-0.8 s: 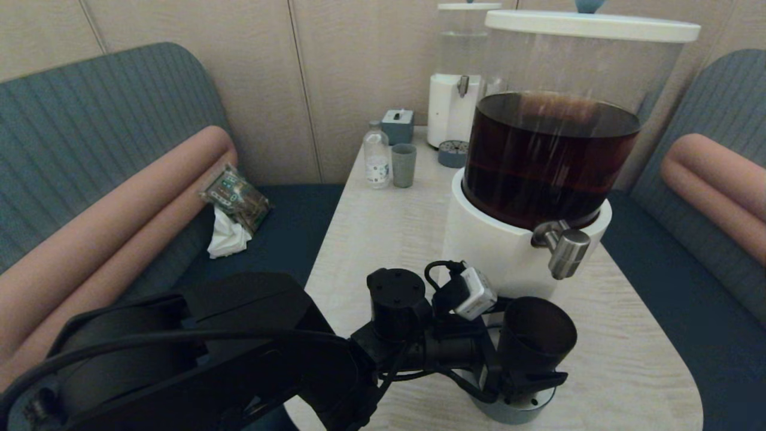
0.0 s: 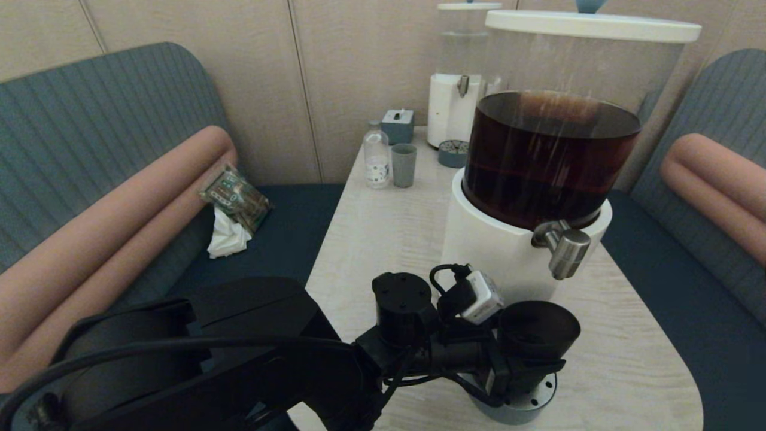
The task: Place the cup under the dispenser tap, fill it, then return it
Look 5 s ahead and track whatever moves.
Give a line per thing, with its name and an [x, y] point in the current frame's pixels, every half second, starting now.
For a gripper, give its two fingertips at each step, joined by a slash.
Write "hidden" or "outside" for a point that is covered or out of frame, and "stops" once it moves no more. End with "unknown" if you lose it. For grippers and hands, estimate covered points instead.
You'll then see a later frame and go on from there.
black cup: [530, 352] [523, 356] [495, 335] [455, 297] [389, 250] [356, 228] [357, 235] stops
black robot gripper: [565, 363]/[540, 327] [557, 373]/[529, 332] [530, 346]/[495, 312] [488, 298]/[450, 275] [418, 245]/[381, 232] [379, 223]/[344, 215] [378, 229]/[345, 220] [379, 236]/[346, 226] [380, 236]/[345, 226] [382, 237]/[340, 226] [382, 244]/[339, 231]

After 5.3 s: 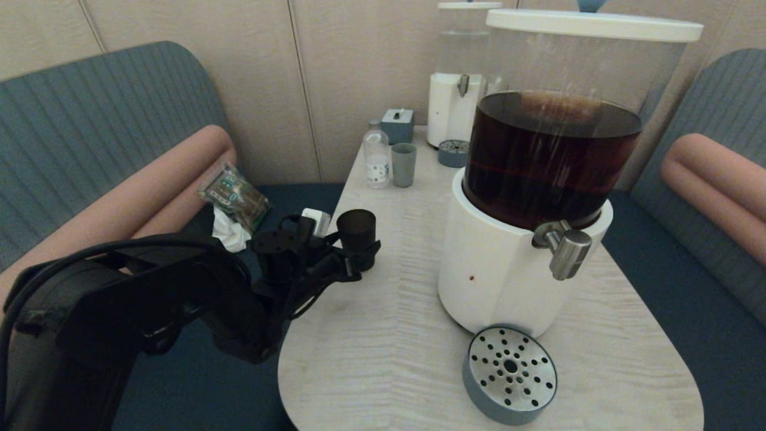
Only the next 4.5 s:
black robot gripper: [381, 244]/[339, 232] [363, 250]/[320, 234] [339, 250]/[298, 233] [260, 234]/[233, 224] [168, 221]/[157, 214] outside outside outside outside outside

